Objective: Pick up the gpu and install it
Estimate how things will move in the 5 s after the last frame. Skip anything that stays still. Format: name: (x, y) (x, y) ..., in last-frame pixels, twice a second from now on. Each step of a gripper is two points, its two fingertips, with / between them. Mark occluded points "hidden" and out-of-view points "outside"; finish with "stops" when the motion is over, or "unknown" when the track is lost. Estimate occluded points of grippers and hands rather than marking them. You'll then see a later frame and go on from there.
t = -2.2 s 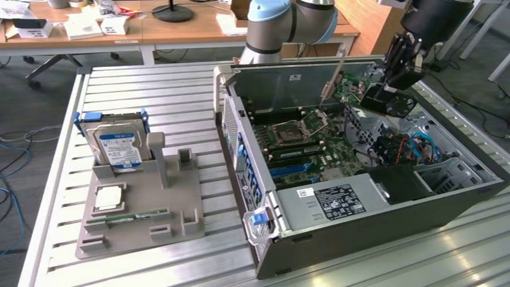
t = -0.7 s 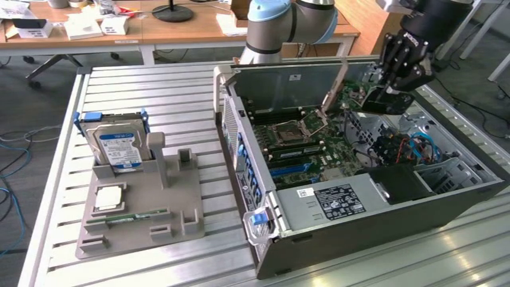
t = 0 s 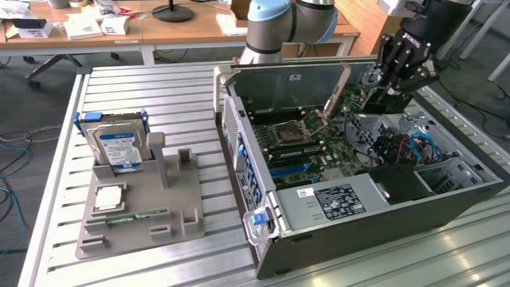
graphics card: (371, 96) (371, 97) (371, 98) (371, 98) (366, 99) (360, 100) (354, 101) (350, 102) stops
gripper: (378, 95)/(382, 101) (378, 95)/(382, 101) (378, 95)/(382, 101) (379, 95)/(384, 101) (376, 96)/(380, 102) (371, 97)/(375, 103) (364, 98)/(368, 104) (357, 98)/(361, 104) stops

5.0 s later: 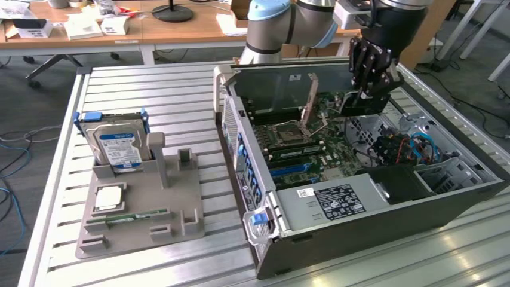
graphics card: (347, 102) (338, 103) (330, 103) (324, 105) (321, 108) (319, 110) (318, 113) (316, 116) (315, 120) (313, 123) (312, 126)
gripper: (355, 98)/(358, 104) (345, 99)/(349, 105) (337, 100)/(341, 106) (331, 103)/(334, 109) (329, 105)/(332, 111) (328, 106)/(331, 112) (326, 110)/(329, 116) (324, 114)/(327, 120) (322, 117)/(325, 124) (320, 121)/(323, 127) (318, 124)/(321, 130)

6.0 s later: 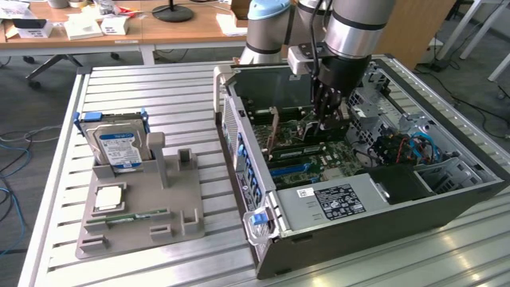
graphics card: (309, 131) (309, 131) (309, 132) (307, 135) (305, 136) (305, 137) (304, 139) stops
gripper: (316, 127)/(319, 134) (316, 127)/(319, 134) (316, 128)/(319, 134) (314, 131)/(317, 137) (312, 133)/(315, 139) (312, 133)/(315, 139) (311, 136)/(315, 142) (311, 137)/(314, 143) stops

